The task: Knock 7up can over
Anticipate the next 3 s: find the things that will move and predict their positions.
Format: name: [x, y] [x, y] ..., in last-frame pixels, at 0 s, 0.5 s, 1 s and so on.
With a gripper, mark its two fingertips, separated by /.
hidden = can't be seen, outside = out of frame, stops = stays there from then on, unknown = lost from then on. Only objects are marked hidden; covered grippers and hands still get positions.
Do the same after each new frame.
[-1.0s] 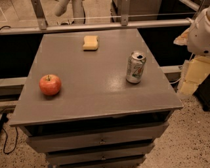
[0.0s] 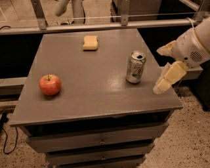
7up can: [136, 67] [136, 67] [136, 67] [125, 67] [114, 67] [97, 80] [91, 85]
robot gripper: [156, 91]/[157, 51] [144, 87]/[149, 53] [131, 88]/[138, 56] [117, 87]/[127, 57] [99, 81]/[112, 52] [84, 75]/[100, 47] [81, 73]/[98, 44]

